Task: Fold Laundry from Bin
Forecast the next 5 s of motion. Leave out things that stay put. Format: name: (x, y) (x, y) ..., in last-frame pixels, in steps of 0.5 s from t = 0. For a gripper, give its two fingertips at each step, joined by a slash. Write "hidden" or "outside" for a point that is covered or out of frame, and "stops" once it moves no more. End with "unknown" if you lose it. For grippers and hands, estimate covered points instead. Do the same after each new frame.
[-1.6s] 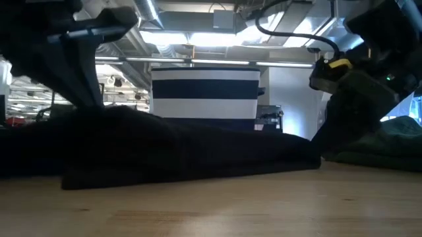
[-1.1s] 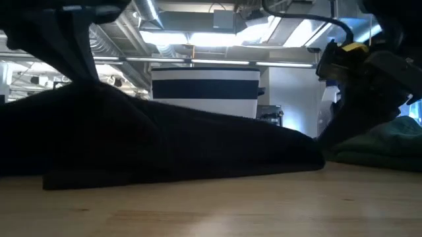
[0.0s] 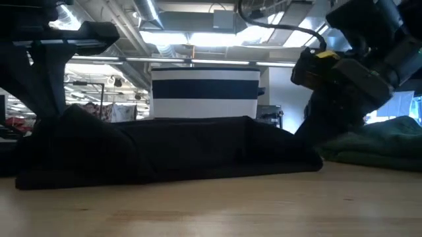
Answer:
black shirt: (162, 150) (159, 150) (156, 150) (155, 151) (155, 153) (152, 153) (145, 155) (145, 166) (150, 168) (177, 178) (198, 186)
robot's left gripper: (61, 128)/(61, 128) (85, 93)/(71, 97) (102, 93)/(93, 98) (107, 130)/(101, 135) (114, 141)/(109, 144) (97, 148)/(90, 150) (54, 155)/(43, 155) (59, 121)/(44, 119) (87, 135)/(80, 139) (62, 156)/(54, 158) (94, 124)/(85, 123)
robot's right gripper: (283, 144)/(283, 144) (289, 150)/(288, 150) (283, 138)/(282, 139) (292, 135)/(292, 135) (306, 155)/(306, 155) (305, 164)/(305, 164) (294, 157)/(294, 157) (301, 130)/(301, 130) (264, 99)/(264, 100) (276, 161)/(276, 161) (301, 120)/(301, 120)

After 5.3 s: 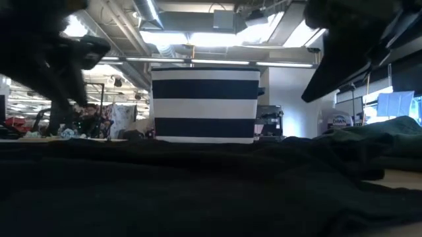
robot's left gripper: (83, 105)/(68, 107) (71, 132)/(52, 139) (77, 123)/(59, 131) (86, 117)/(46, 133) (81, 138)/(40, 159) (85, 141)/(45, 162) (88, 125)/(48, 145) (100, 130)/(61, 149) (102, 132)/(64, 150) (97, 139)/(69, 151) (82, 147)/(81, 147)
robot's right gripper: (301, 91)/(301, 91) (298, 83)/(299, 83) (297, 82)/(297, 82) (294, 79)/(294, 79) (287, 58)/(287, 58) (296, 88)/(296, 88) (353, 116)/(330, 129) (419, 89)/(344, 106) outside/(343, 170) (383, 194)/(361, 183) (381, 171)/(378, 170)

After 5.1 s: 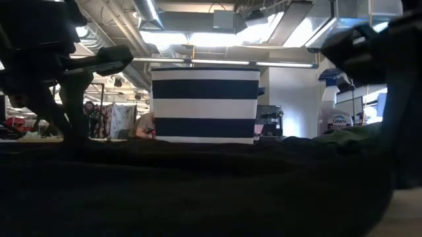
black shirt: (194, 186) (199, 169) (204, 153) (183, 137) (179, 144) (174, 152) (169, 159) (166, 164) stops
robot's left gripper: (82, 147)/(82, 147) (82, 130)/(82, 130) (79, 98)/(79, 98) (64, 103)/(64, 103) (61, 98)/(59, 99) (54, 95)/(29, 99) outside outside outside outside outside
robot's right gripper: (380, 154)/(378, 153) (360, 48)/(359, 48) (294, 7)/(293, 8) outside (225, 19)/(225, 19) (210, 59)/(209, 60) (204, 70)/(204, 71) (184, 80)/(184, 81) stops

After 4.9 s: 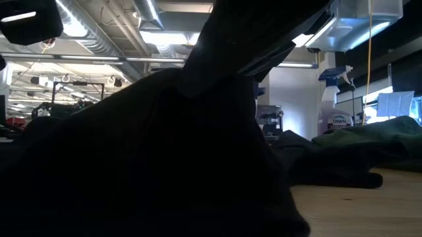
black shirt: (165, 165) (165, 165) (165, 165) (165, 164) (155, 147) (148, 138) (150, 170) (164, 180) stops
robot's left gripper: outside outside outside outside outside outside outside outside (35, 94)/(13, 102) (59, 100)/(52, 102) (88, 122)/(86, 123)
robot's right gripper: (181, 78)/(181, 79) (181, 78)/(181, 79) (181, 78)/(181, 79) (184, 79)/(184, 80) (191, 70)/(191, 71) outside/(184, 52) (204, 12)/(195, 64) (212, 30)/(201, 71) (258, 86)/(233, 81) (255, 102)/(238, 87) (260, 158)/(244, 127)

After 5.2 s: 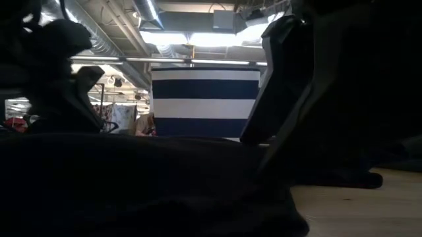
black shirt: (164, 180) (164, 180) (166, 184) (164, 184) (162, 184) (160, 184) (160, 184) (160, 184) (157, 184) (152, 184) (147, 184)
robot's left gripper: (100, 129)/(99, 130) (111, 139)/(111, 139) (108, 155)/(107, 156) (113, 154)/(113, 155) (137, 120)/(137, 120) (144, 112)/(143, 112) (148, 115)/(148, 115) (142, 141)/(142, 142) (127, 154)/(127, 154) (136, 132)/(136, 132) (112, 105)/(111, 105)
robot's right gripper: (258, 157)/(244, 128) (187, 155)/(196, 130) (235, 202)/(220, 155) (302, 224)/(254, 165) outside/(246, 17) (238, 61)/(242, 65) (264, 105)/(269, 115) (273, 127)/(283, 133) (293, 149)/(306, 152) (270, 122)/(281, 129) (293, 91)/(291, 97)

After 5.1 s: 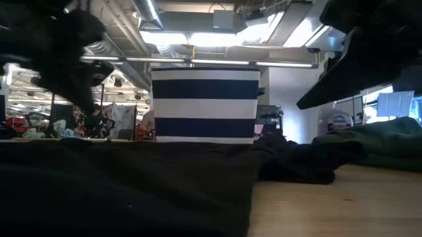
black shirt: (146, 184) (146, 184) (146, 184) (146, 184) (146, 184) (146, 183) (145, 182) (141, 179) stops
robot's left gripper: (94, 110)/(92, 111) (16, 141)/(13, 141) (20, 140)/(11, 142) (44, 132)/(16, 139) (49, 152)/(22, 161) (49, 151)/(35, 156) (46, 152)/(45, 153) (29, 139)/(27, 139) (30, 116)/(27, 117) outside (3, 138)/outside
robot's right gripper: (299, 93)/(295, 98) (295, 88)/(286, 84) (315, 92)/(302, 88) (327, 100)/(309, 95) (336, 129)/(314, 117) (327, 140)/(319, 133) (314, 134)/(313, 133) (303, 115)/(303, 114) (308, 118)/(308, 118) stops

